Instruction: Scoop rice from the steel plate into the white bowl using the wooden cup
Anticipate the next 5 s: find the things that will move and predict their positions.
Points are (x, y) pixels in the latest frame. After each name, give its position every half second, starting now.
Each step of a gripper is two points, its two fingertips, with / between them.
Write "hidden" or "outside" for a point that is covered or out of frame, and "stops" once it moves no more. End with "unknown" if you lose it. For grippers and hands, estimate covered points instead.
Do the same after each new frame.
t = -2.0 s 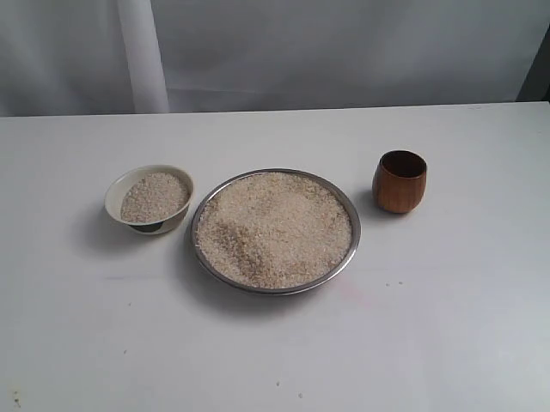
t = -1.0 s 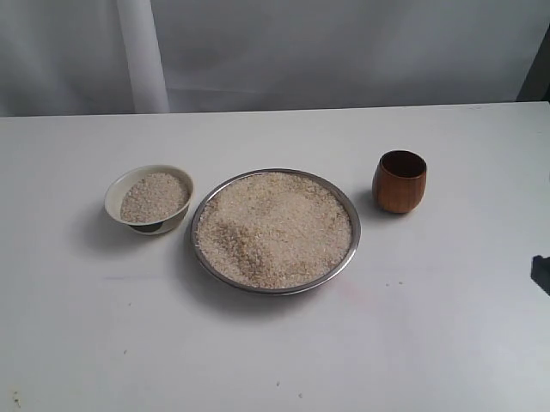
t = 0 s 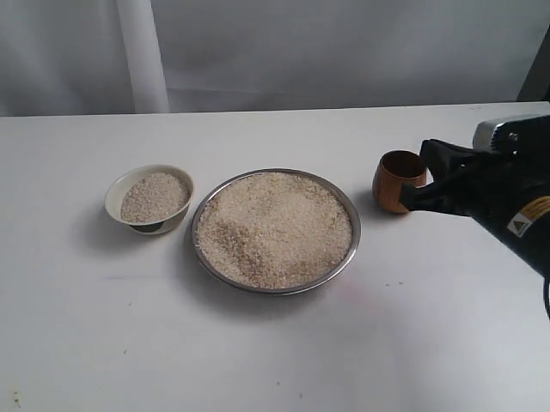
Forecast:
wooden cup: (400, 182) (400, 182) (400, 182) (400, 182) (400, 182) (400, 182) (400, 182) (399, 179) (401, 155) (404, 131) (407, 106)
robot's right gripper: (426, 148)/(426, 148) (417, 193)/(417, 193) (411, 205)/(412, 205) (378, 208)/(442, 197) (375, 213)/(438, 204) (369, 171)/(431, 164) (362, 172)/(422, 165) (361, 176)/(420, 169) (369, 177)/(412, 171) (366, 179)/(409, 168) (380, 128)/(426, 98)

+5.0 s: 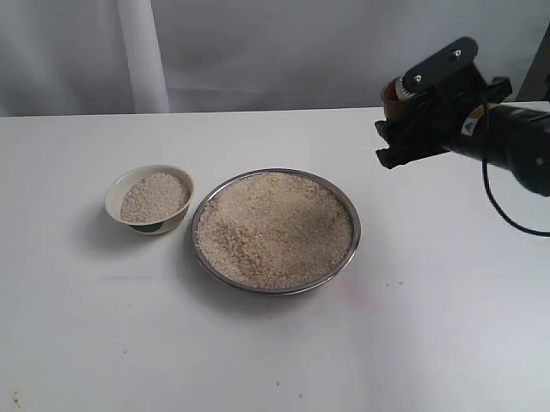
wooden cup: (407, 106) (350, 109) (319, 162) (316, 200) (311, 210) (297, 219) (287, 225) (273, 231) (250, 238) (247, 234) (247, 232)
steel plate of rice: (276, 231) (276, 231) (276, 231) (276, 231) (276, 231) (275, 232) (268, 237) (260, 245) (254, 251) stops
robot's right gripper: (380, 128)/(426, 98) (351, 137)/(360, 73) (342, 167)/(327, 114) (350, 196)/(324, 152) (346, 202)/(318, 161) (325, 218)/(293, 181) (315, 233)/(285, 193) (289, 251)/(264, 206) (265, 268)/(251, 218) (256, 269)/(254, 219) (246, 269)/(252, 221)

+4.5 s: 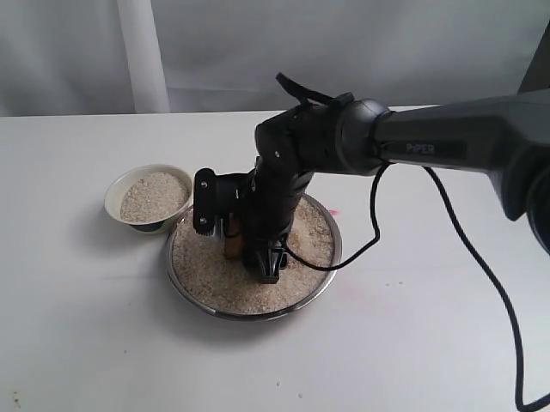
wooden cup: (247, 234) (247, 232) (246, 230) (239, 223) (225, 202) (222, 197) (198, 161) (168, 116) (165, 123) (155, 125) (150, 123)
robot's right gripper: (256, 269)/(254, 219) (246, 269)/(252, 221) (233, 260)/(255, 221) (230, 257)/(244, 212) (216, 238)/(230, 191) (214, 238)/(228, 189) (190, 169)/(210, 120) (158, 132)/(176, 82) (166, 145)/(176, 94) (164, 145)/(168, 94) (163, 143)/(160, 90)

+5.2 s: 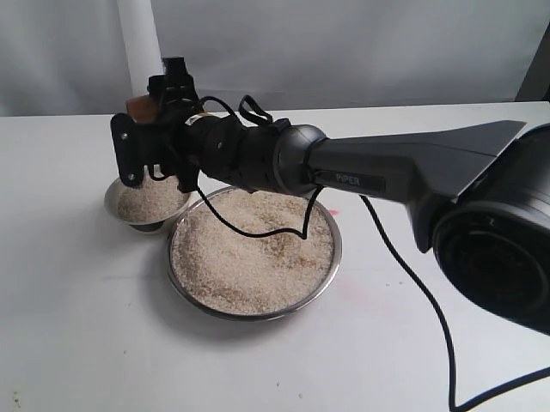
wooden cup: (149, 123) (144, 117) (140, 113) (136, 113) (134, 112) (127, 108) (154, 111) (225, 125) (286, 166) (273, 207) (259, 221)
robot's right gripper: (163, 141)/(155, 89) (164, 129)/(151, 78) (161, 124)/(140, 75) (159, 120)/(131, 74) (160, 113)/(123, 74) (151, 98)/(110, 63) (157, 111)/(139, 59) (253, 158)/(240, 99) (312, 180)/(288, 135) (304, 208)/(274, 169) (291, 224)/(261, 186)

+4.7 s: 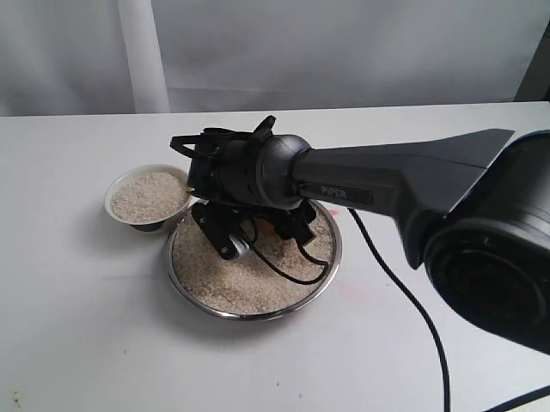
wooden cup: (269, 214) (253, 226) (244, 228) (237, 230) (235, 229) (236, 229) (234, 215) (220, 187) (187, 164) (147, 133) (141, 122)
robot's right gripper: (303, 215)/(272, 178) (279, 235)/(250, 196) (255, 254)/(234, 209) (253, 262)/(243, 215) (243, 265)/(239, 219) (246, 268)/(240, 223) (231, 256)/(226, 211) (227, 245)/(223, 201) (189, 217)/(188, 168) (131, 165)/(145, 111) (151, 159)/(160, 105)

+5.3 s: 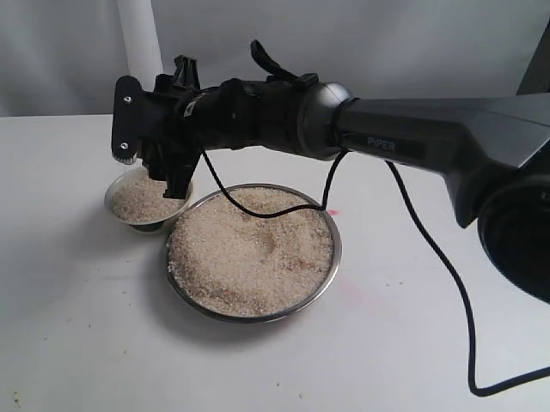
wooden cup: (148, 127) (150, 127) (151, 124) (149, 123) (149, 123) (149, 123) (149, 123) (147, 118) (230, 110) (273, 165) (288, 204)
robot's right gripper: (150, 160)/(155, 105) (153, 156)/(151, 101) (162, 146)/(152, 92) (170, 143)/(149, 92) (173, 140)/(145, 92) (176, 135)/(141, 93) (177, 128)/(135, 93) (167, 137)/(148, 85) (255, 141)/(243, 83) (305, 186)/(280, 136) (308, 215)/(279, 173)

